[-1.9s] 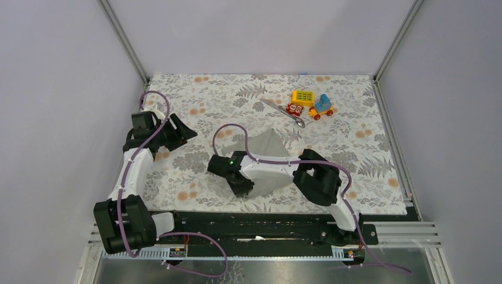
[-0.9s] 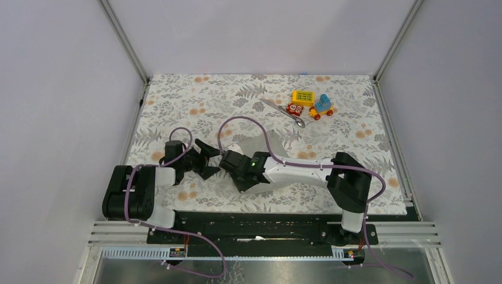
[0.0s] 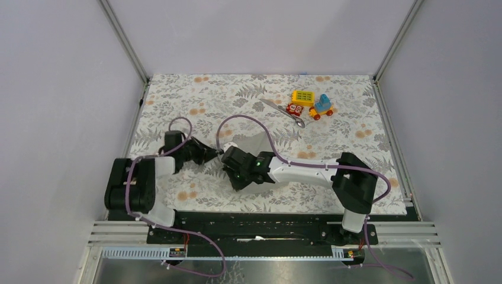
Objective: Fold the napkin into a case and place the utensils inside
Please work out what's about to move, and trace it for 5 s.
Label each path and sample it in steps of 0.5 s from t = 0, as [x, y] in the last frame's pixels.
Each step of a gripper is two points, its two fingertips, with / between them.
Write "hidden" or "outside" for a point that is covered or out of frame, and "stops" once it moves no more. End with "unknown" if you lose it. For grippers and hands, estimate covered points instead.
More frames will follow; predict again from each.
grey cloth napkin: [253, 163] [169, 157] [196, 163] [212, 167] [214, 169] [215, 169] [216, 169] [216, 169] [216, 169] [220, 171] [222, 171]
robot's left gripper: [219, 151]/[219, 151] [169, 123]/[169, 123] [221, 142]/[221, 142] [236, 134]/[248, 130] [238, 177]/[250, 177] [238, 190]/[244, 191] [242, 192]/[243, 192] [244, 193]/[247, 193] [234, 171]/[249, 171] [220, 160]/[234, 158] [219, 155]/[230, 149]
robot's right gripper: [233, 186]/[233, 186] [167, 172]/[167, 172] [221, 180]/[221, 180] [249, 192]/[252, 194] [250, 189]/[254, 190] [249, 193]/[251, 193] [247, 194]/[248, 194] [247, 194]/[248, 194] [240, 190]/[248, 191] [267, 178]/[267, 178] [267, 165]/[278, 166]

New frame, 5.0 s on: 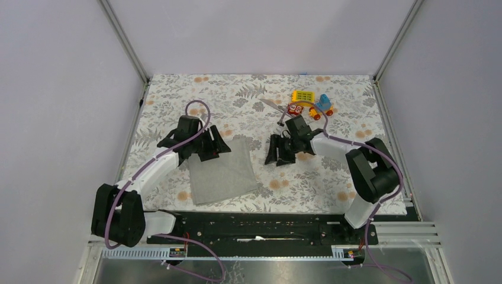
grey cloth napkin: [222, 171] [222, 171] [223, 161] [223, 161] [223, 161] [223, 161] [242, 165] [254, 167] [256, 168] stops
robot's left gripper: [219, 155]/[230, 150] [217, 156]/[228, 152] [218, 156]/[228, 151] [215, 155]/[226, 149] [216, 153]/[226, 147] [216, 154]/[226, 148] [217, 154]/[227, 148] [220, 155]/[223, 153] [217, 159]/[218, 157] [209, 155]/[217, 149] [202, 149]/[213, 143]
robot's right gripper: [265, 163]/[276, 164] [242, 146]/[249, 148] [237, 135]/[237, 135] [250, 151]/[263, 150] [256, 159]/[267, 162] [259, 162]/[263, 164] [279, 170]/[279, 170] [294, 173]/[294, 173] [296, 173]/[296, 173] [291, 160]/[307, 159] [244, 197]/[258, 186]

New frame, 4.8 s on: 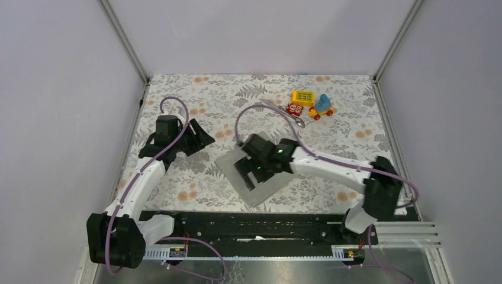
grey cloth napkin: [259, 168] [259, 168] [259, 168] [259, 168] [259, 167] [261, 165] [262, 164] [265, 163] stops
robot's left gripper: [204, 146]/[214, 140] [201, 153]/[211, 147] [202, 155]/[212, 149] [201, 155]/[211, 149] [215, 174]/[222, 165] [221, 175]/[226, 164] [226, 169]/[229, 164] [230, 154]/[231, 153] [245, 148]/[246, 147] [250, 149]/[251, 148] [250, 149]/[251, 148]
robot's right gripper: [248, 186]/[266, 174] [245, 203]/[256, 194] [245, 206]/[255, 198] [255, 199]/[256, 198] [255, 199]/[255, 199] [256, 192]/[256, 192] [258, 190]/[258, 190] [263, 187]/[263, 187] [272, 185]/[272, 185] [274, 184]/[280, 184] [260, 158]/[272, 156]

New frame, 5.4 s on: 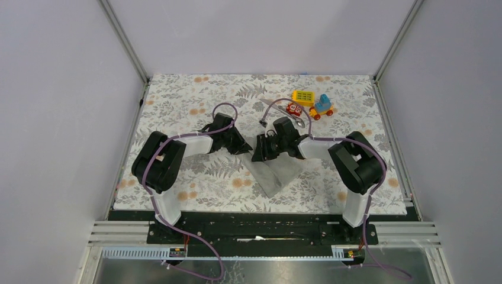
robot's left gripper: [251, 149]/[252, 149] [245, 135]/[252, 130] [245, 144]/[245, 144] [247, 145]/[247, 145] [248, 147]/[248, 147] [248, 147]/[248, 147] [249, 147]/[249, 147] [249, 144]/[251, 142] [252, 141]/[253, 141] [254, 141]/[255, 140] [247, 133]/[252, 129]
robot's right gripper: [253, 159]/[257, 158] [256, 158]/[256, 158] [257, 155]/[257, 155] [257, 156]/[257, 156] [249, 152]/[258, 150] [237, 165]/[244, 165] [258, 189]/[264, 188] [267, 179]/[274, 179] [266, 173]/[269, 175] [276, 175]/[282, 176] [277, 169]/[282, 169]

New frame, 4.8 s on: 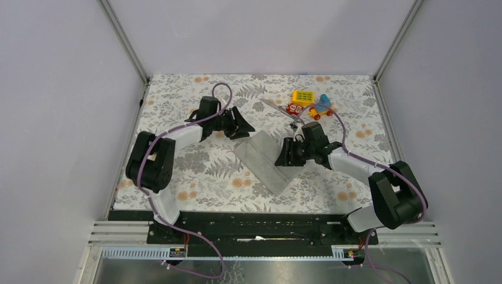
robot's left gripper: [249, 134]/[255, 130] [238, 150]/[245, 146] [238, 167]/[247, 164] [243, 172]/[249, 168] [241, 163]/[249, 159] [241, 173]/[251, 170] [241, 172]/[251, 169] [241, 171]/[251, 167] [249, 168]/[257, 164] [262, 151]/[264, 150] [261, 150]/[263, 149]
robot's right gripper: [275, 164]/[282, 164] [271, 181]/[274, 182] [279, 157]/[293, 160] [290, 169]/[296, 171] [290, 171]/[300, 174] [269, 181]/[277, 184] [264, 186]/[270, 189] [264, 190]/[265, 191] [271, 190]/[271, 190] [272, 190]/[273, 190] [275, 189]/[276, 189]

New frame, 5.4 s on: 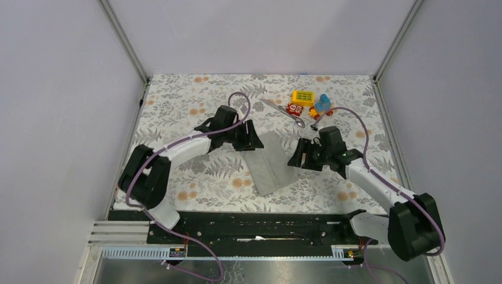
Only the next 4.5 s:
grey cloth napkin: [270, 163] [264, 164] [259, 169] stops
robot's left gripper: [255, 148]/[263, 146] [237, 174]/[247, 171] [242, 166]/[252, 164] [265, 187]/[277, 190] [270, 195]/[280, 199] [271, 197]/[275, 198] [270, 195]/[270, 195] [271, 192]/[271, 192] stops
robot's right gripper: [288, 164]/[301, 167] [291, 178]/[292, 179] [269, 189]/[275, 192] [297, 165]/[313, 172] [298, 173]/[316, 179] [296, 172]/[313, 179] [286, 170]/[299, 177] [276, 159]/[284, 170] [274, 159]/[279, 167] [277, 158]/[278, 159]

